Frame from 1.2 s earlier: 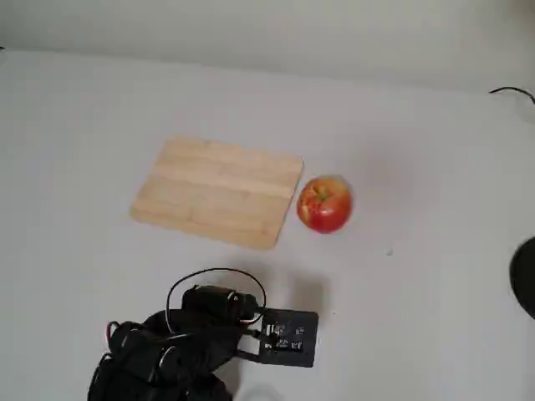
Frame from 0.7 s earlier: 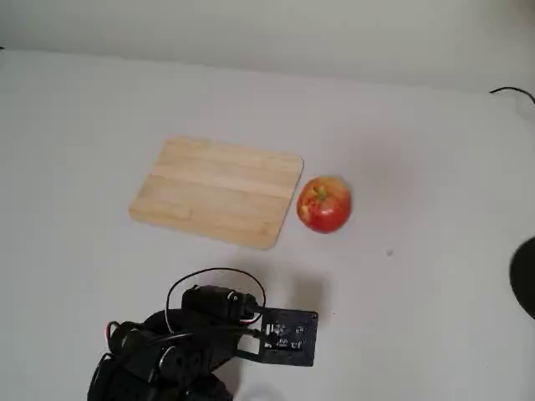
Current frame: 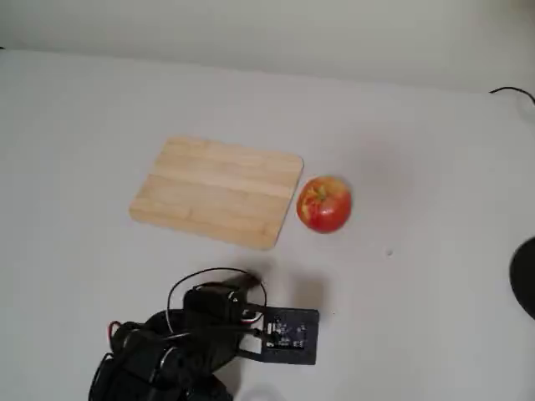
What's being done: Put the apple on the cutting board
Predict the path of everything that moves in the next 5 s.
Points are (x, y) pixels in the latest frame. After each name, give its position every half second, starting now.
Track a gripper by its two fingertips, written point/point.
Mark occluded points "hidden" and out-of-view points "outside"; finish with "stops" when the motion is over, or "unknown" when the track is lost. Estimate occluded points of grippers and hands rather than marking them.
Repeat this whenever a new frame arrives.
red apple: (324, 204) (324, 204) (324, 204) (324, 204) (317, 200) (282, 174) (244, 178) (207, 181) (201, 181) stops
black robot gripper: (253, 279)/(255, 274) (248, 205)/(250, 199) (282, 226)/(293, 183) (315, 248)/(337, 167) (311, 230)/(324, 175) (276, 204)/(286, 150) (243, 206)/(247, 153) (210, 208)/(208, 156) (204, 199)/(196, 136) (207, 203)/(202, 151) (215, 244)/(217, 211)

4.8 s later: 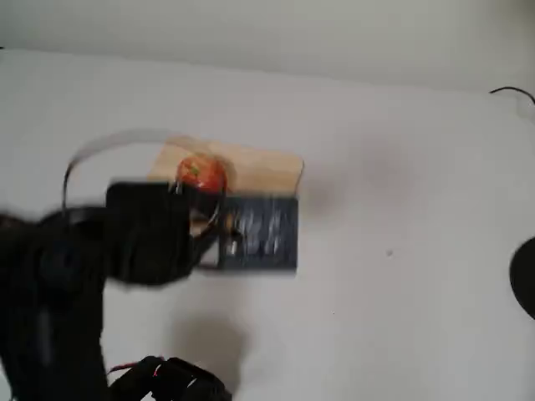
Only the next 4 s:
black robot gripper: (211, 234)/(212, 197) (221, 258)/(223, 233) (232, 283)/(234, 269) (240, 302)/(242, 297) stops

